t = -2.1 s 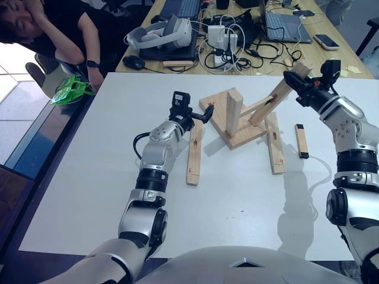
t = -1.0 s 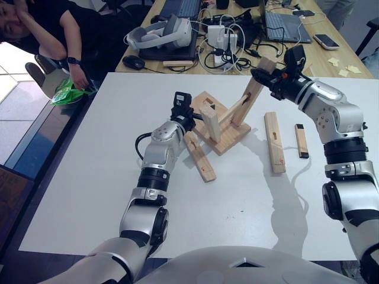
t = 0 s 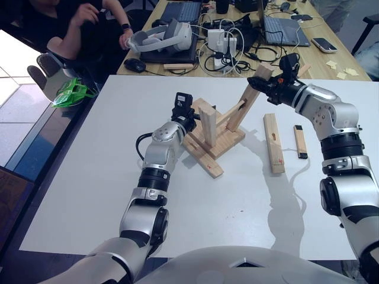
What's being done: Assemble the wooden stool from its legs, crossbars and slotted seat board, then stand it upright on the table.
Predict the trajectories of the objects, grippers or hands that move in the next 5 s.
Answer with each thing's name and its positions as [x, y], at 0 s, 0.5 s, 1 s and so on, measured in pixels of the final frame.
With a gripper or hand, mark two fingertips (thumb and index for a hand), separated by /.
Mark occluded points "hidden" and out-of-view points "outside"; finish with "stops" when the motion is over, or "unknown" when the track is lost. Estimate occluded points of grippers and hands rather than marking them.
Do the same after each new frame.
partly assembled wooden stool: [223, 118] [219, 119] [218, 120] [220, 114] [234, 108] [249, 102] [249, 102] [247, 102] [240, 104] [236, 105] [234, 106]
right gripper: [248, 79]/[260, 73] [240, 85]/[252, 79] [237, 100]/[247, 95] [243, 75]/[260, 72] [257, 38]/[271, 36] [271, 0]/[282, 0] [285, 18]/[293, 15] [294, 33]/[300, 28] [283, 35]/[288, 30] [277, 35]/[281, 31] outside
hand on the left: [93, 18]/[98, 11] [96, 59]/[107, 56] [101, 64]/[110, 59] [119, 53]/[126, 48] [133, 33]/[139, 26] [147, 13]/[152, 5] [148, 12]/[151, 4] [148, 12]/[150, 3] [148, 11]/[150, 5] [148, 11]/[150, 5] outside
hand on the right: [123, 46]/[127, 49] [120, 16]/[126, 19] [120, 22]/[127, 23] [121, 23]/[130, 22] [134, 15]/[143, 11] [146, 7]/[156, 1] [145, 7]/[155, 1] [145, 7]/[154, 1] [148, 6]/[156, 3] [150, 5]/[156, 4] outside

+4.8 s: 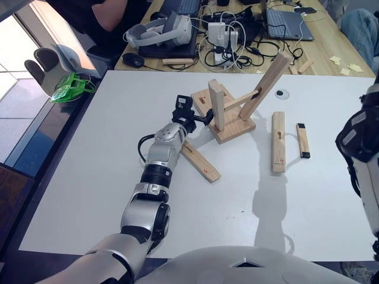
partly assembled wooden stool: [236, 105] [231, 109] [231, 109] [231, 109] [230, 109] [221, 112] [219, 115] [218, 116] [226, 112] [244, 110] [264, 114]
wooden leg marked 4: [278, 142] [278, 142] [278, 142] [278, 142] [278, 142] [278, 142] [278, 142] [278, 142] [278, 142] [282, 143] [288, 144]
left gripper: [181, 105]/[214, 108] [178, 102]/[210, 105] [180, 100]/[212, 103] [181, 99]/[213, 102] [182, 98]/[214, 100] [181, 101]/[213, 103] [185, 100]/[218, 99] [140, 75]/[176, 74] [110, 74]/[144, 67] [114, 83]/[146, 72] [119, 80]/[152, 71]
right gripper: outside [270, 37]/[275, 33] outside outside outside [271, 18]/[282, 16] [237, 7]/[249, 6] [180, 65]/[190, 54] [195, 108]/[206, 97] [235, 97]/[245, 91] [260, 80]/[265, 75]

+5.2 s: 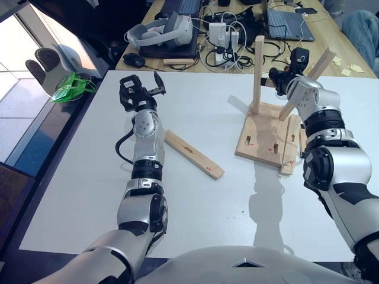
partly assembled wooden stool: [272, 115] [259, 118] stops
wooden crossbar with black ends: [303, 141] [303, 141] [304, 141] [306, 141] [305, 141] [304, 141] [304, 141] [303, 140] [305, 139] [319, 125] [341, 83]
left gripper: [121, 79]/[155, 71] [126, 79]/[160, 72] [126, 79]/[160, 72] [127, 80]/[160, 71] [126, 81]/[159, 72] [122, 84]/[155, 76] [119, 86]/[152, 79] [120, 87]/[153, 80] [121, 86]/[154, 80] [118, 69]/[152, 62] [110, 21]/[147, 13]
right gripper: [269, 73]/[274, 69] [251, 75]/[256, 71] outside outside [292, 81]/[303, 77] [325, 129]/[350, 129] [317, 154]/[346, 155] [299, 152]/[322, 152] [300, 146]/[311, 145] [318, 137]/[326, 134] [337, 99]/[346, 96]
hand on the right: outside outside outside outside outside [124, 22]/[129, 30] [122, 20]/[126, 27] [118, 16]/[123, 23] [121, 18]/[126, 25] [122, 16]/[126, 23] [118, 13]/[123, 20]

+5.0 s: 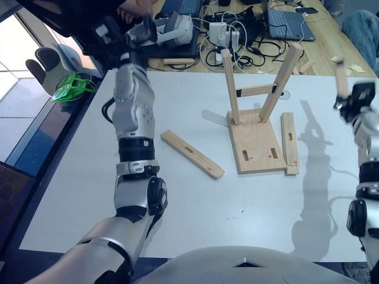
wooden crossbar with black ends: [341, 83] hidden [228, 0] [235, 2] [220, 9] [176, 26] [154, 79] [124, 74] [127, 77] [158, 109] [175, 132]
left gripper: [110, 21]/[147, 13] outside outside outside [181, 0]/[198, 0] [159, 7]/[168, 2] [141, 62]/[150, 61] [109, 58]/[117, 56] [112, 60]/[120, 57] [145, 93]/[152, 92] [163, 116]/[170, 115]
right gripper: [337, 99]/[346, 96] [259, 0]/[274, 0] [233, 9]/[252, 2] [233, 13]/[251, 3] [232, 35]/[246, 17] [241, 116]/[247, 89] [235, 134]/[238, 118] [221, 156]/[223, 143] [219, 153]/[222, 142] [229, 131]/[233, 126] [230, 120]/[234, 118]

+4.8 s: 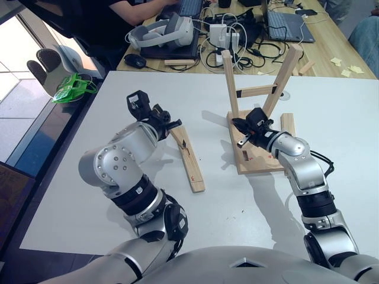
wooden leg marked 3: [189, 159] [189, 159] [192, 156] [204, 143] [207, 137] [207, 135] [207, 133] stops
wooden crossbar with black ends: [174, 129] [178, 135] [185, 135] [202, 122] [207, 117] [208, 114] [209, 113] [210, 113] [210, 113] [210, 113] [220, 117]
left gripper: [161, 113]/[168, 112] [166, 119]/[173, 118] [176, 117]/[183, 116] [195, 107]/[201, 106] [198, 82]/[205, 81] [197, 54]/[205, 54] [202, 41]/[209, 41] [212, 50]/[217, 50] [214, 63]/[218, 63] [200, 77]/[205, 77] [194, 95]/[200, 96]
right gripper: [232, 121]/[235, 118] [229, 120]/[232, 117] [227, 118]/[230, 115] [231, 107]/[235, 105] [236, 104]/[240, 102] [241, 104]/[245, 102] [243, 104]/[247, 102] [242, 105]/[245, 103] [241, 106]/[244, 103] [240, 106]/[244, 103] [260, 84]/[264, 82]
hand on the left: [174, 3]/[180, 0] [174, 3]/[180, 0] [174, 3]/[180, 0] [175, 3]/[181, 0] [175, 3]/[180, 0] [174, 3]/[180, 0] [174, 3]/[180, 0] [170, 3]/[176, 0] [149, 2]/[154, 0] [127, 2]/[133, 0] outside

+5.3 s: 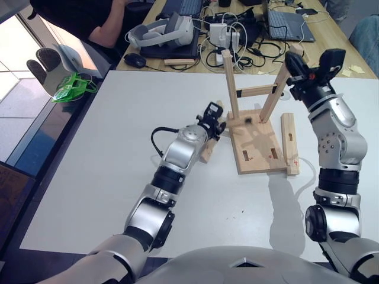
wooden leg marked 3: [213, 131] [216, 133] [212, 133] [208, 134] [202, 133] [201, 133] [204, 133] [201, 133] [190, 128] [152, 98] [149, 60]
wooden crossbar with black ends: [234, 123] [239, 130] [231, 128] [223, 125] [219, 141] [219, 144] [220, 146] [214, 150] [204, 144] [175, 101] [172, 46]
left gripper: [217, 123]/[225, 124] [217, 127]/[227, 127] [210, 131]/[218, 134] [203, 135]/[210, 141] [196, 130]/[203, 132] [206, 121]/[214, 125] [210, 127]/[220, 131] [205, 128]/[213, 134] [194, 121]/[203, 127] [155, 83]/[165, 84] [137, 39]/[146, 38]
right gripper: [286, 54]/[291, 51] [282, 67]/[286, 64] [282, 69]/[287, 67] [283, 72]/[287, 70] [285, 71]/[289, 69] [284, 72]/[289, 71] [273, 75]/[277, 73] [270, 77]/[274, 76] [275, 75]/[280, 74] [293, 62]/[297, 60] [274, 53]/[278, 50]
hand on the left: outside [160, 18]/[170, 14] [135, 49]/[146, 44] [110, 79]/[122, 75] [110, 79]/[121, 75] [109, 79]/[120, 74] [109, 81]/[118, 74] [110, 76]/[117, 69] [112, 72]/[118, 66] [120, 60]/[125, 55] outside
hand on the right: outside outside outside [105, 39]/[114, 33] [81, 43]/[82, 33] [86, 38]/[86, 28] [118, 33]/[121, 22] [135, 29]/[141, 20] [136, 26]/[143, 19] [126, 24]/[131, 16] [119, 21]/[122, 13]

